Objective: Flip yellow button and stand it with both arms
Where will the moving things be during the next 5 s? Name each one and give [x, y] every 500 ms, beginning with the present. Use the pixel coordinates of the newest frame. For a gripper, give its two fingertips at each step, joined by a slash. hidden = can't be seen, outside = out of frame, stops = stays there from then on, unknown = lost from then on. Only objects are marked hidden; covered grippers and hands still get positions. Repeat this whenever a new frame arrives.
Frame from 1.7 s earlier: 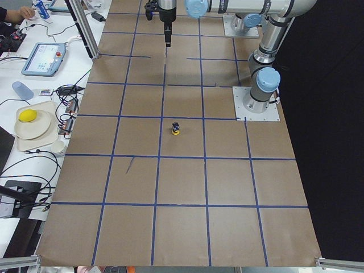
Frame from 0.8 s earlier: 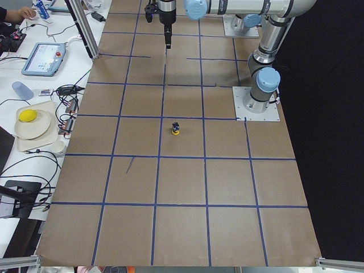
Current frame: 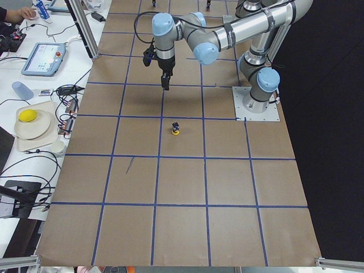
yellow and black push button: [176, 129] [176, 129] [176, 129] [176, 129] [176, 129] [174, 123] [170, 110] hidden hidden hidden [180, 3]
robot's left gripper: [168, 90]/[171, 77] [170, 122]/[173, 108] [171, 132]/[174, 118] [174, 134]/[176, 120] [174, 134]/[176, 122] [174, 132]/[175, 125] [166, 119]/[168, 112] [169, 87]/[173, 80] [175, 52]/[177, 44] [177, 27]/[179, 18] [178, 11]/[179, 3]

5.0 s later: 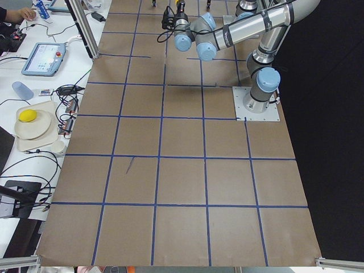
robot's left gripper: [178, 10]/[179, 2] [177, 4]/outside outside outside outside outside outside outside outside [177, 1]/outside [178, 5]/outside

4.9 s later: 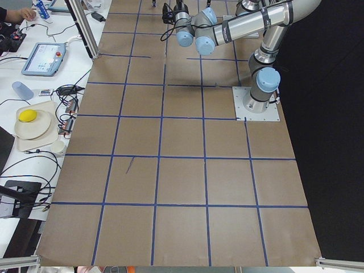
robot's left gripper: [178, 2]/outside [176, 20]/[176, 3] [175, 33]/[175, 15] [173, 41]/[174, 25] [172, 45]/[174, 31] [171, 45]/[174, 34] [170, 44]/[173, 33] [170, 44]/[172, 33] [172, 44]/[172, 33] [175, 44]/[174, 32] [176, 41]/[175, 29]

